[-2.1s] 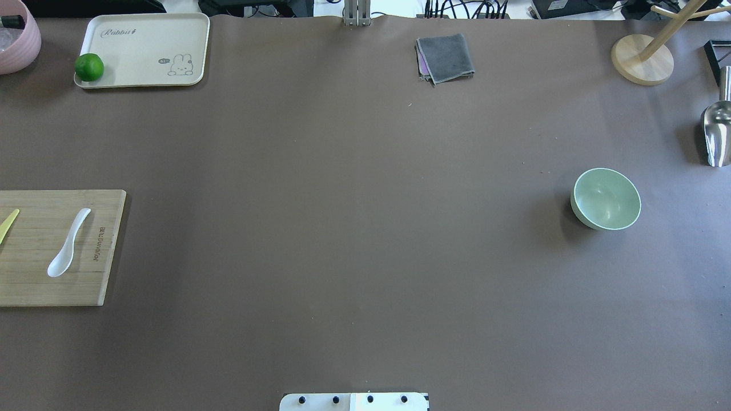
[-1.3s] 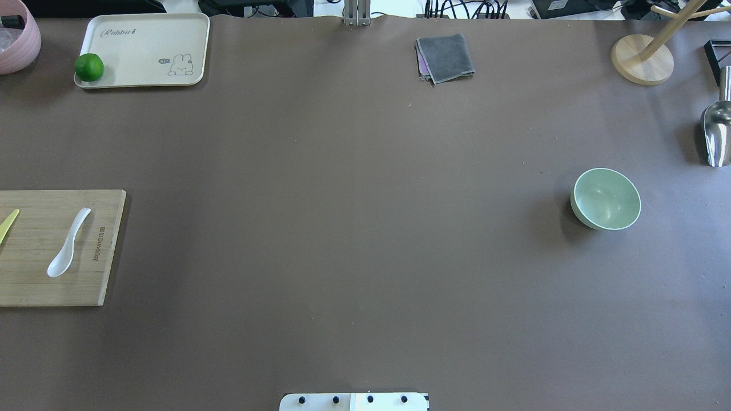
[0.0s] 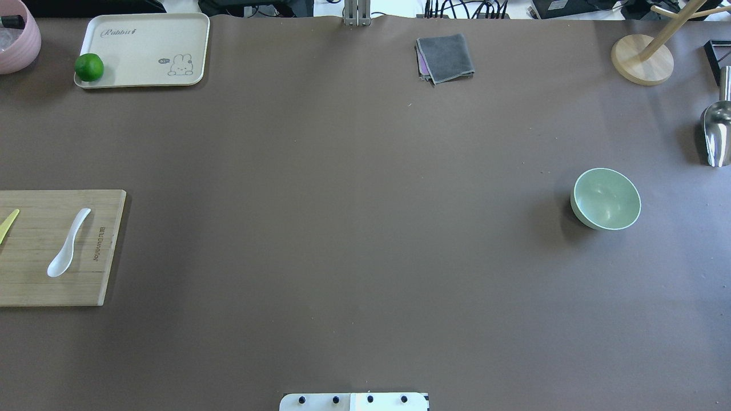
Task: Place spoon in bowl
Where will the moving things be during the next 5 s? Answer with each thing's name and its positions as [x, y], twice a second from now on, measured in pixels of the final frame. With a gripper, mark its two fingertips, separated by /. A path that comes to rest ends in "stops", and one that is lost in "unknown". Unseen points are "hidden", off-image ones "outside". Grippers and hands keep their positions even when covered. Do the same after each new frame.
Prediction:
light green bowl: [605, 199] [605, 199] [605, 199] [605, 199] [605, 199] [605, 199] [605, 199] [605, 199] [591, 198] [514, 197] [436, 196]
robot's right gripper: outside outside outside outside [683, 173]/[720, 173] [636, 178]/[672, 180] [625, 191]/[660, 191] [619, 198]/[651, 197] [620, 203]/[633, 202] [590, 188]/[591, 188] [468, 201]/[469, 201]

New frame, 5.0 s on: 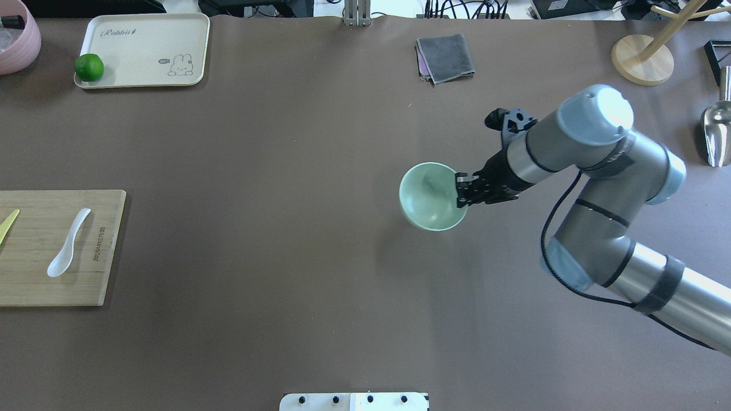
light green bowl: [433, 196] [369, 224] [346, 237] stops
white soup spoon: [69, 244] [69, 244] [69, 244] [69, 244] [69, 244] [70, 245] [69, 244] [90, 234] [198, 201] [320, 215] [334, 222]
robot's left gripper: outside [4, 176]/[47, 179] [37, 196]/[76, 201] [52, 212]/[86, 219] [62, 220]/[91, 226] [70, 225]/[86, 229] [73, 226]/[80, 228] [97, 213]/[104, 215] [199, 178]/[206, 178] [315, 197]/[323, 196] [322, 197]/[336, 196]
robot's right gripper: [462, 203]/[464, 203] [392, 232]/[394, 233] [376, 244]/[377, 244] [370, 243]/[374, 244] [363, 228]/[399, 234] [389, 220]/[431, 229] [398, 216]/[439, 225] [422, 209]/[463, 220] [491, 197]/[532, 207] [554, 190]/[595, 196] [567, 191]/[608, 197]

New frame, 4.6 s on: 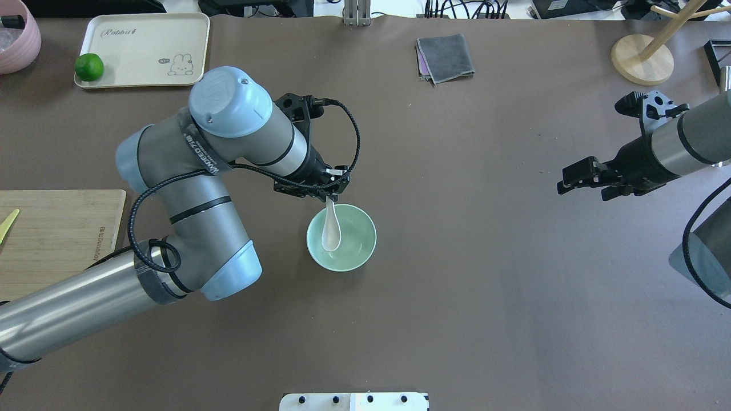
robot's left gripper: [326, 197]/[334, 196] [310, 199]/[335, 197] [208, 156]/[250, 160] [39, 112]/[79, 130] outside outside outside outside outside outside outside
robot's right gripper: [559, 190]/[600, 195] [567, 191]/[608, 196] [596, 179]/[637, 185] [690, 179]/outside outside outside outside outside outside outside outside

